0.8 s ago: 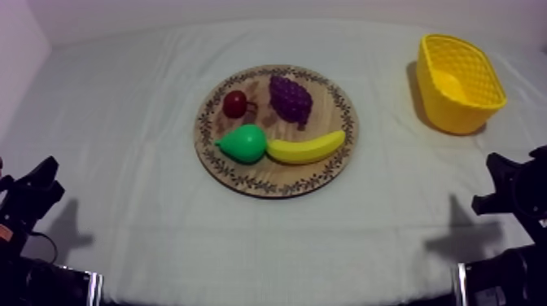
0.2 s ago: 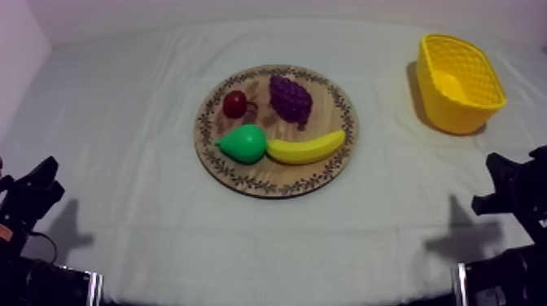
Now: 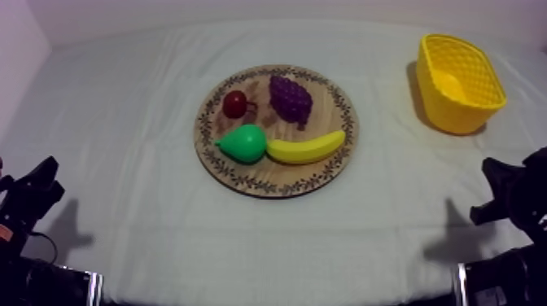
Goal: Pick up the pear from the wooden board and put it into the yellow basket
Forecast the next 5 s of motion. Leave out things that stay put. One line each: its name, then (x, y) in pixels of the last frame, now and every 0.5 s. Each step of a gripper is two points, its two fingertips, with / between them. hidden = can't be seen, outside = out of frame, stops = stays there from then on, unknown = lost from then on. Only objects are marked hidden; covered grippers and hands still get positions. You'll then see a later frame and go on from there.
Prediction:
green pear: (244, 144) (244, 144) (244, 144) (244, 144) (244, 144) (244, 144) (244, 144) (244, 144) (243, 144) (243, 139) (257, 110)
yellow banana: (306, 150) (306, 150) (306, 150) (306, 150) (306, 150) (306, 150) (306, 150) (306, 150) (306, 149) (308, 148) (316, 144)
right gripper: (485, 162)/(473, 215) (473, 165)/(477, 225) (456, 126)/(485, 188) (393, 70)/(431, 114) (310, 57)/(338, 87) (256, 71)/(268, 96) (250, 91)/(253, 121) (244, 111)/(241, 145) (242, 126)/(237, 160) (242, 126)/(236, 156) (256, 100)/(244, 128)

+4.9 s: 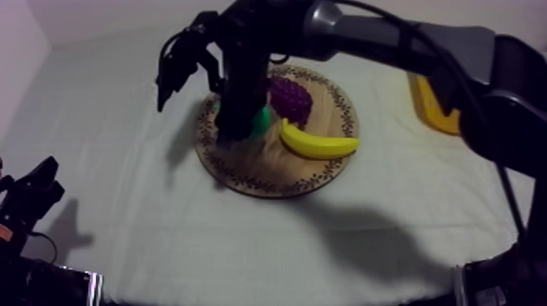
green pear: (246, 119) (300, 74) (354, 30) (437, 12) (481, 37) (465, 86) (454, 93) (448, 87) (444, 85) stops
right gripper: (244, 109)/(233, 138) (304, 65)/(286, 88) (364, 22)/(338, 37) (451, 8)/(422, 13) (496, 31)/(468, 35) (488, 65)/(460, 68) (492, 55)/(465, 57) (501, 33)/(475, 35) (513, 31)/(496, 30) (510, 57)/(506, 71) (508, 113)/(502, 141)

